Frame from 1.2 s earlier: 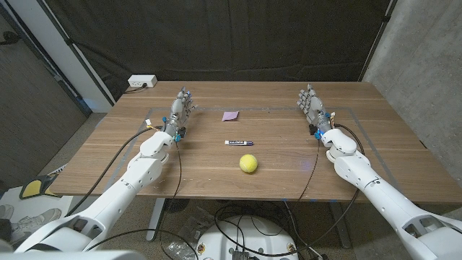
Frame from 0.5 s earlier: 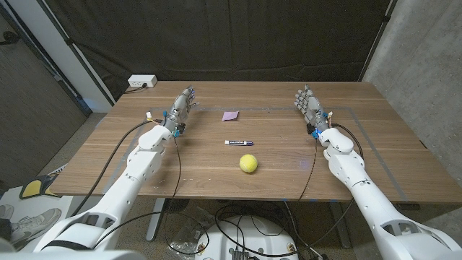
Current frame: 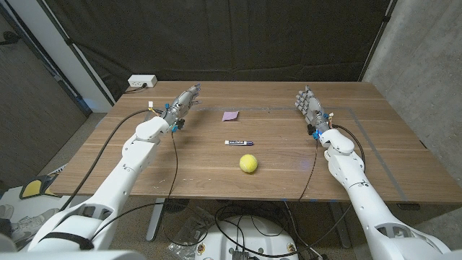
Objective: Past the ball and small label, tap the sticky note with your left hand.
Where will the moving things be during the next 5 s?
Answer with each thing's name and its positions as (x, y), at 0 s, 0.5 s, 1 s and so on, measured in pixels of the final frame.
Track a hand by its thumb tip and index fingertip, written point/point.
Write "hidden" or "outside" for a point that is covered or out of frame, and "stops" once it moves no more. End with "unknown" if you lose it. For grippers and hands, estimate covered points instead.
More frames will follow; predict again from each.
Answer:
left robot hand: (200, 102)/(199, 84) (203, 100)/(207, 84) (210, 96)/(215, 87) (217, 99)/(219, 92) (222, 102)/(220, 98) (226, 105)/(221, 103) (230, 107)/(222, 106) (232, 108)/(223, 109) (234, 110)/(224, 112) (235, 112)/(225, 115) (237, 112)/(225, 117)
right robot hand: (307, 86)/(300, 92) (307, 87)/(300, 92) (308, 89)/(302, 94) (309, 90)/(302, 95) (309, 91)/(303, 96) (310, 92)/(304, 96) (312, 93)/(305, 97) (313, 94)/(306, 98) (314, 94)/(307, 99) stops

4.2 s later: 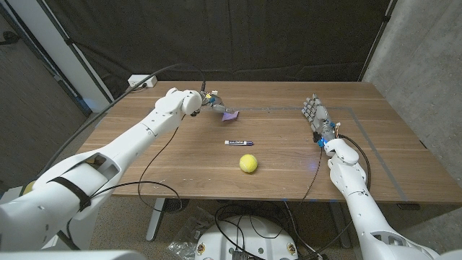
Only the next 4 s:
left robot hand: (234, 112)/(224, 113) (236, 112)/(225, 115) (238, 113)/(225, 118) (238, 115)/(224, 121) (236, 117)/(225, 121) (236, 111)/(228, 109) (235, 101)/(232, 90) (231, 90)/(228, 76) (225, 81)/(221, 69)

